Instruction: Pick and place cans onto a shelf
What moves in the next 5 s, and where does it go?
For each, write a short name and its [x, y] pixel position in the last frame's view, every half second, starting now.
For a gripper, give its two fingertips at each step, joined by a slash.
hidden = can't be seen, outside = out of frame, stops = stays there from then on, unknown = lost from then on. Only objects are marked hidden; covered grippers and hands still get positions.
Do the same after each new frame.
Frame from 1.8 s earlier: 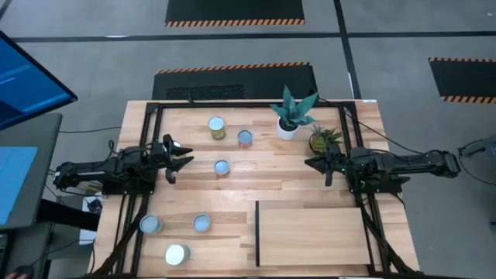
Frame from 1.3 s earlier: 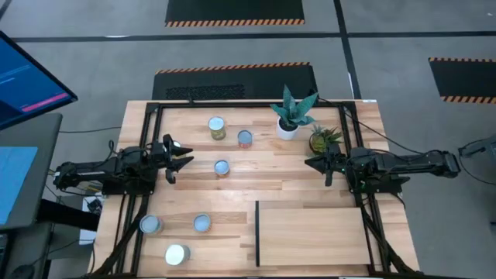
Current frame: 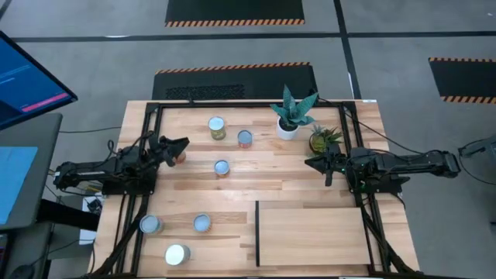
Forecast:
robot's left gripper: [188, 139]/[190, 142] [189, 141]/[190, 143] [187, 137]/[188, 138] [190, 142]/[190, 143] [184, 134]/[184, 135] [180, 132]/[178, 135] [181, 130]/[180, 133] [182, 132]/[182, 134] [163, 117]/[166, 119] [156, 138]/[156, 138] [159, 144]/[159, 144]
robot's right gripper: [304, 164]/[305, 162] [305, 159]/[305, 157] [306, 156]/[306, 154] [309, 153]/[308, 152] [327, 144]/[326, 142] [330, 138]/[329, 136] [331, 126]/[330, 123] [263, 119]/[264, 117] [249, 114]/[250, 112] [255, 117]/[255, 114] [259, 121]/[260, 119]

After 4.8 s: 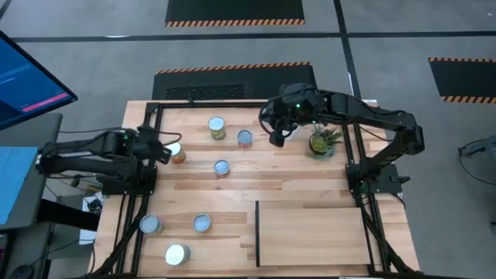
short red can: [245, 139] hidden hidden hidden hidden hidden hidden hidden hidden hidden [323, 210]
robot's left gripper: [160, 142]/[160, 142] [165, 141]/[165, 141] [177, 122]/[177, 122] [180, 124]/[180, 124] [185, 127]/[185, 127] [185, 127]/[185, 127] [185, 127]/[185, 127] [185, 126]/[185, 126] [185, 126]/[185, 126] [185, 126]/[185, 126] [188, 131]/[188, 131]
robot's right gripper: [258, 120]/[258, 118] [257, 123]/[258, 120] [243, 134]/[243, 132] [243, 145]/[243, 143] [244, 145]/[244, 142] [242, 148]/[242, 138] [242, 146]/[243, 140] [245, 149]/[245, 148] [255, 142]/[255, 141] [292, 175]/[292, 175] [319, 212]/[319, 212]

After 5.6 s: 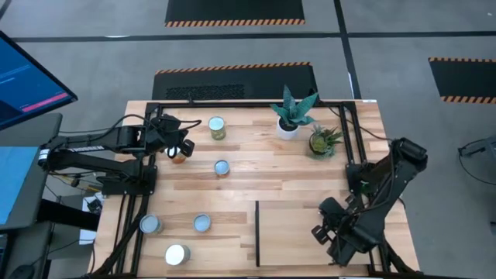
tall green can: [217, 129] [217, 129] [217, 129] [217, 129] [217, 129] [217, 129] [217, 129] [225, 135] [245, 149] [266, 164] [266, 164]
robot's left gripper: [188, 131]/[188, 131] [188, 131]/[188, 131] [188, 131]/[188, 131] [187, 131]/[187, 131] [188, 132]/[188, 132] [194, 129]/[195, 130] [211, 123]/[215, 127] [209, 110]/[209, 110] [219, 126]/[219, 126] [210, 125]/[210, 125] [166, 138]/[166, 138]
robot's right gripper: [324, 212]/[325, 212] [324, 220]/[324, 219] [325, 227]/[329, 224] [329, 226]/[332, 222] [302, 198]/[305, 194] [286, 179]/[289, 175] [283, 175]/[287, 171] [283, 177]/[287, 173] stops

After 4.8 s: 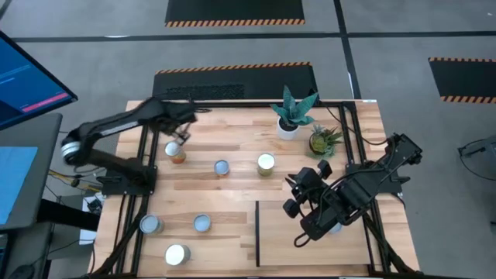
tall green can: [266, 164] [266, 164] [266, 164] [266, 164] [266, 164] [266, 164] hidden hidden [261, 164] [266, 169] [273, 180]
tall orange can: [175, 153] [185, 153] [204, 155] [227, 158] [246, 160] stops
small silver-topped can: [222, 168] [222, 168] [222, 168] [232, 176] [239, 182] stops
robot's left gripper: [168, 126]/[168, 127] [157, 144]/[157, 144] [180, 146]/[180, 146] [211, 154]/[211, 154] [208, 158]/[208, 158] [195, 156]/[195, 156] [185, 153]/[189, 157] stops
robot's right gripper: [284, 179]/[288, 175] [284, 182]/[288, 177] [284, 187]/[287, 183] [283, 186]/[287, 182] [285, 186]/[289, 181] [273, 177]/[273, 172] [265, 170]/[266, 161] [265, 172]/[265, 160] [263, 176]/[263, 166] [263, 175]/[263, 175] [274, 182]/[274, 182]

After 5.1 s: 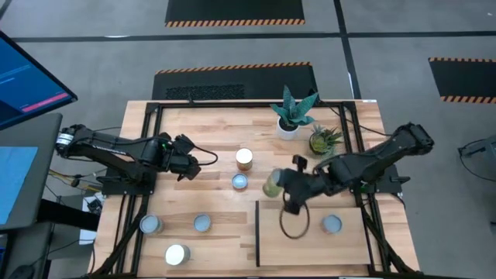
tall green can: [274, 183] [285, 212] [281, 214] [277, 216] [274, 219] stops
robot's left gripper: [186, 150]/[190, 155] [189, 151]/[193, 155] [189, 151]/[194, 155] [189, 151]/[194, 155] [189, 151]/[194, 155] [190, 150]/[194, 155] [192, 150]/[196, 154] [187, 150]/[192, 155] [175, 156]/[179, 162] [176, 152]/[180, 158] [179, 155]/[182, 160]
robot's right gripper: [277, 189]/[277, 188] [285, 217]/[285, 217] [277, 226]/[277, 226] [270, 227]/[271, 225] [266, 227]/[267, 223] [270, 207]/[271, 203] [245, 168]/[246, 164] [235, 165]/[238, 156] [233, 170]/[237, 159] [237, 160]/[242, 150] [235, 166]/[241, 156]

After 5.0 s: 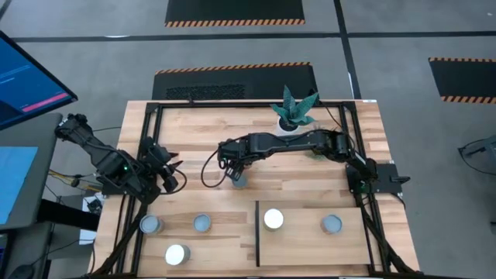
tall orange can: hidden hidden hidden [268, 175] [298, 217] [304, 239] [290, 240] [281, 243] [275, 244] stops
robot's right gripper: [235, 166]/[241, 156] [238, 160]/[240, 157] [242, 162]/[242, 162] [263, 173]/[263, 173] [306, 220]/[306, 220] [303, 249]/[303, 249] [288, 250]/[288, 250] [280, 256]/[280, 256] [272, 256]/[272, 256] [274, 258]/[274, 257] [274, 261]/[274, 255]

